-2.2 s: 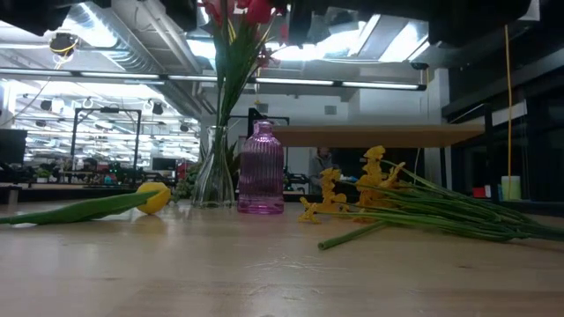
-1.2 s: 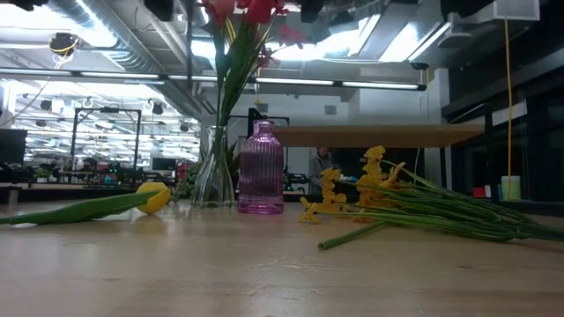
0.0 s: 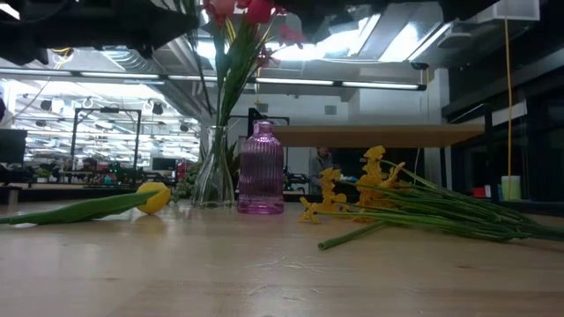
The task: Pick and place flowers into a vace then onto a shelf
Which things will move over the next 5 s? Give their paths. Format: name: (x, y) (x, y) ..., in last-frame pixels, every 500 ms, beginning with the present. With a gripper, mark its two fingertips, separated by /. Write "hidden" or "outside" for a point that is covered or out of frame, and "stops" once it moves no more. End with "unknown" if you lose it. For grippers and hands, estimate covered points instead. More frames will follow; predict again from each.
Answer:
pale flower bunch with thin leaves: (193, 21) (197, 34) (200, 47) (202, 53) (203, 57) (203, 63) (201, 70) (199, 77) stops
robot's left gripper: (197, 22)/(197, 22) (209, 47)/(210, 47) (213, 69)/(214, 67) (212, 81)/(213, 77) (212, 83)/(212, 83) (210, 92)/(211, 92) (208, 105)/(208, 105) (207, 107)/(207, 106) (201, 89)/(201, 87) (185, 73)/(186, 70) (172, 69)/(168, 65)

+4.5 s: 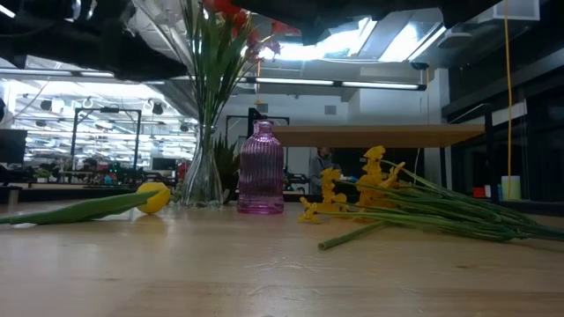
yellow flower bunch: (428, 204) (428, 204) (428, 204) (428, 204) (428, 204) (428, 204) (428, 204) (428, 204) (428, 204) (428, 204) (411, 170)
robot's left gripper: (185, 73)/(186, 70) (172, 69)/(168, 65) (148, 81)/(148, 81) (153, 87)/(153, 87) (158, 83)/(158, 83) (174, 108)/(174, 108) (197, 142)/(197, 142) (195, 142)/(195, 142) stops
robot's right gripper: outside outside (246, 10)/(246, 10) outside outside (461, 110)/(461, 110) (473, 128)/(473, 131) (473, 136)/(472, 143) (491, 171)/(490, 177) (498, 212)/(498, 217) (459, 237)/(462, 241)

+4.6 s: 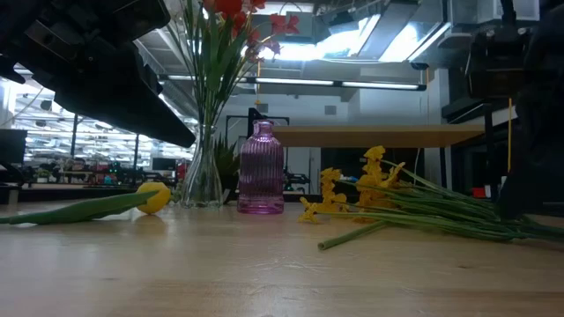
yellow flower bunch: (428, 204) (406, 162) (384, 119) (367, 85) hidden hidden hidden hidden hidden hidden hidden
white rose with green stem: (375, 222) (368, 221) (361, 220) (356, 219) stops
robot's left gripper: (192, 144)/(192, 144) (192, 144)/(192, 144) (188, 145)/(188, 145) (172, 106)/(172, 106) (178, 87)/(178, 87) (226, 1)/(226, 1) outside outside outside outside outside
robot's right gripper: (497, 217)/(497, 223) (454, 237)/(457, 240) (458, 223)/(458, 223) (438, 60)/(438, 60) outside outside outside outside outside outside outside

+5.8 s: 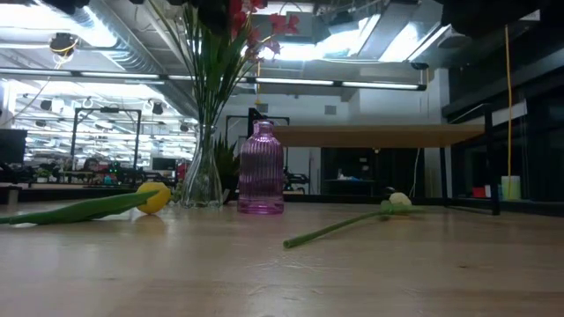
yellow flower bunch: hidden hidden hidden hidden (264, 2) (264, 7) (262, 20) (261, 33) (261, 49) (265, 72) (265, 85)
robot's left gripper: outside outside (253, 10)/(252, 9) (247, 16)/(245, 12) outside outside (166, 0)/outside stops
robot's right gripper: outside outside outside outside outside outside (259, 33)/(259, 33) (253, 56)/(253, 57) (254, 74)/(255, 75) (257, 93)/(263, 98) (265, 91)/(270, 96)

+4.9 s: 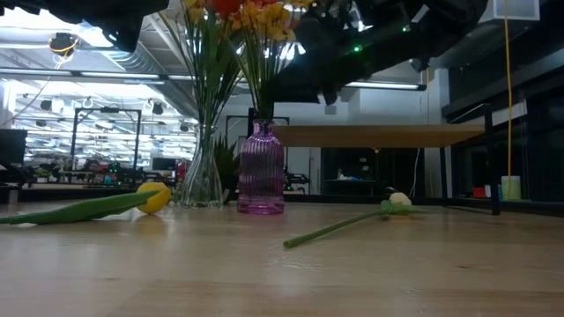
yellow tulip: (85, 208) (85, 208) (85, 208) (85, 208) (85, 208) (85, 208) (85, 208) (84, 208) (97, 210) (162, 107) (211, 48)
robot's left gripper: (166, 1)/(166, 0) outside (153, 45)/(153, 45) (121, 96)/(121, 96) (34, 131)/(34, 131) (38, 135)/(38, 134) (22, 179)/(28, 179) outside outside (95, 141)/(95, 141) (235, 37)/(235, 37)
robot's right gripper: (260, 91)/(266, 96) (293, 77)/(296, 83) (326, 74)/(325, 79) (332, 85)/(332, 85) (335, 51)/(335, 52) (341, 61)/(341, 62) (353, 60)/(352, 61) (356, 61)/(354, 63) (354, 55)/(352, 56) (352, 50)/(351, 51) (359, 44)/(357, 46)

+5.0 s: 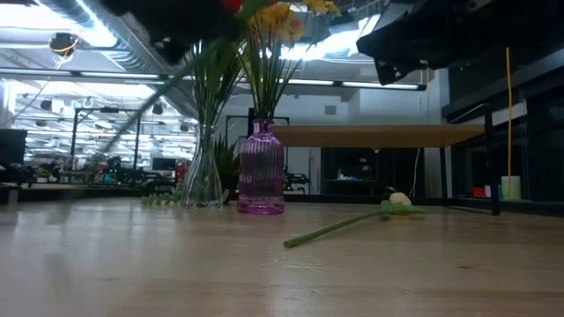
yellow tulip: (211, 48) (240, 44) (268, 40) (290, 37) (291, 37) (292, 36) (294, 30) (297, 15) (296, 11) (289, 22) (282, 33)
robot's left gripper: (235, 37)/(235, 37) (279, 23)/(279, 22) (293, 11)/(293, 11) (301, 4)/(301, 4) (302, 10)/(302, 10) (302, 16)/(302, 16) (302, 15)/(302, 15) (288, 9)/(289, 4) outside (220, 36)/(220, 36) (221, 39)/(221, 39)
robot's right gripper: (359, 44)/(357, 46) outside outside outside/(325, 4) outside outside outside outside outside outside outside

